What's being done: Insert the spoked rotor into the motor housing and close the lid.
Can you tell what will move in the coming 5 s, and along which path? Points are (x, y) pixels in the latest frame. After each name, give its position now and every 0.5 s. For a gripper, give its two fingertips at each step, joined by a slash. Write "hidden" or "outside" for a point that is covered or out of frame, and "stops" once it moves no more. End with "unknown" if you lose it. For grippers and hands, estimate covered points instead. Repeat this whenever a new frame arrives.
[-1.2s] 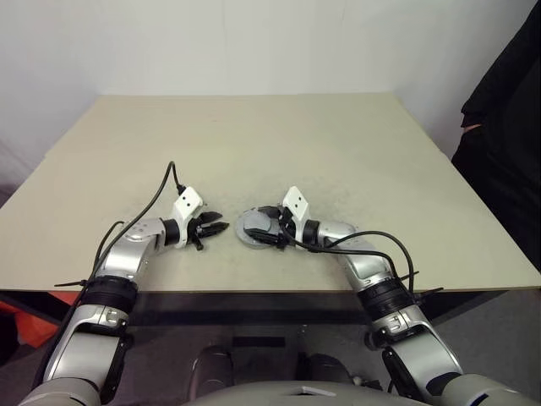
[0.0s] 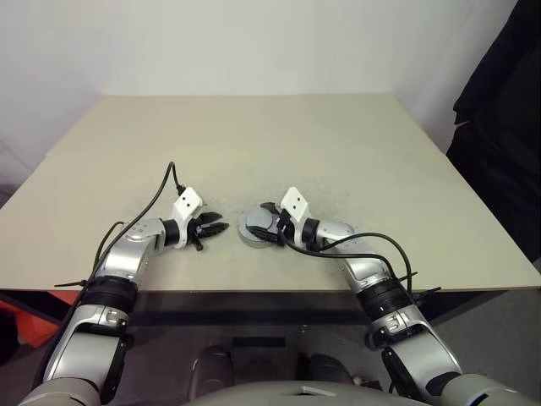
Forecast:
round gray lid: (258, 223) (259, 224) (260, 224) (261, 224) (264, 224) (264, 224) (258, 227) (252, 226) (253, 199) (251, 159) (237, 163)
gray motor housing: (258, 229) (259, 229) (260, 230) (261, 230) (264, 230) (264, 230) (258, 232) (252, 231) (253, 205) (251, 164) (237, 168)
left gripper: (229, 224)/(222, 215) (235, 224)/(229, 217) (243, 224)/(237, 219) (250, 224)/(245, 222) (252, 223)/(247, 221) (253, 220)/(248, 219) (249, 214)/(244, 214) (243, 211)/(238, 211) (231, 194)/(227, 198) (217, 169)/(212, 180) (226, 158)/(222, 176)
right gripper: (246, 228)/(260, 205) (247, 228)/(260, 205) (248, 229)/(262, 206) (249, 229)/(263, 206) (270, 217)/(282, 208) (287, 207)/(294, 216) (265, 215)/(278, 232) (252, 217)/(262, 232) (256, 190)/(265, 206) (255, 150)/(262, 170) (240, 154)/(248, 172)

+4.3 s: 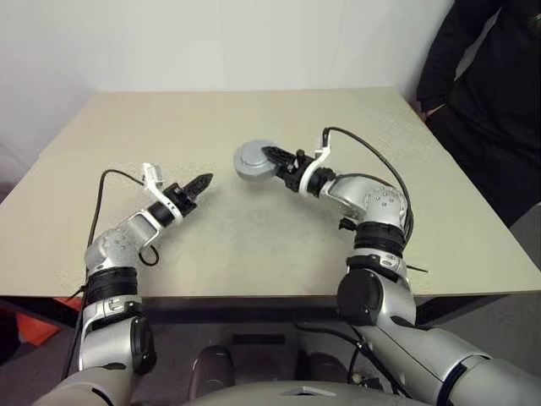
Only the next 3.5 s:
round gray lid: (256, 157) (242, 162) (228, 166) (227, 177) (133, 188) (126, 192) stops
gray motor housing: (257, 162) (243, 167) (229, 171) (228, 182) (135, 193) (127, 197) stops
left gripper: (213, 173)/(209, 182) (222, 162)/(218, 178) (232, 151)/(227, 173) (232, 163)/(227, 184) (130, 176)/(136, 193) (73, 169)/(84, 188) (208, 158)/(191, 153) (263, 192)/(242, 174)
right gripper: (261, 149)/(268, 168) (246, 153)/(254, 171) (231, 156)/(239, 174) (245, 140)/(260, 162) (258, 151)/(271, 173) (255, 154)/(270, 175) (287, 174)/(307, 172) (319, 191)/(343, 183)

